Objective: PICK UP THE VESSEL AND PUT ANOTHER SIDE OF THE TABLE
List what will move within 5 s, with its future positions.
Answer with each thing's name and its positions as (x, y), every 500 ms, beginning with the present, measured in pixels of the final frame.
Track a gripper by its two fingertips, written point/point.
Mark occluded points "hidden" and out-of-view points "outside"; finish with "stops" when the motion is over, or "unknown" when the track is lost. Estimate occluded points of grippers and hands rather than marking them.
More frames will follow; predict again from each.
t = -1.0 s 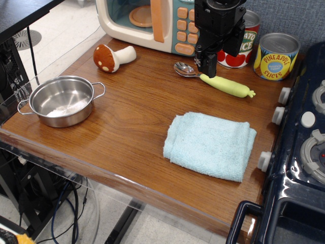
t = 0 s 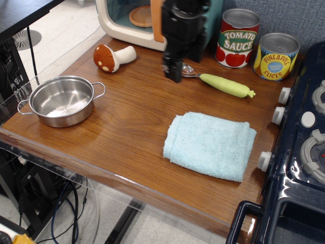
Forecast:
small steel pot with two handles: (62, 101) (62, 101) (62, 101) (62, 101) (62, 101) (59, 101) (54, 102) (64, 100) (102, 84) (155, 85) (197, 106)
black robot gripper: (174, 81)/(196, 61) (124, 75)/(142, 56) (79, 73)/(95, 55) (65, 82)/(82, 66) (64, 94)/(82, 78) (69, 92)/(79, 82) (73, 89)/(76, 85) (81, 85)/(84, 82) (114, 66)/(118, 63) (167, 66)/(171, 63) (211, 88)/(215, 84)

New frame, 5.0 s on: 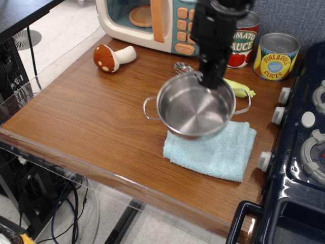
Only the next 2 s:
small steel pot with two handles: (197, 106) (205, 129) (207, 136) stops
black robot gripper: (211, 88)/(215, 84) (219, 113)/(223, 109) (222, 121)/(226, 117) (214, 118)/(229, 104) (215, 93)/(237, 75)

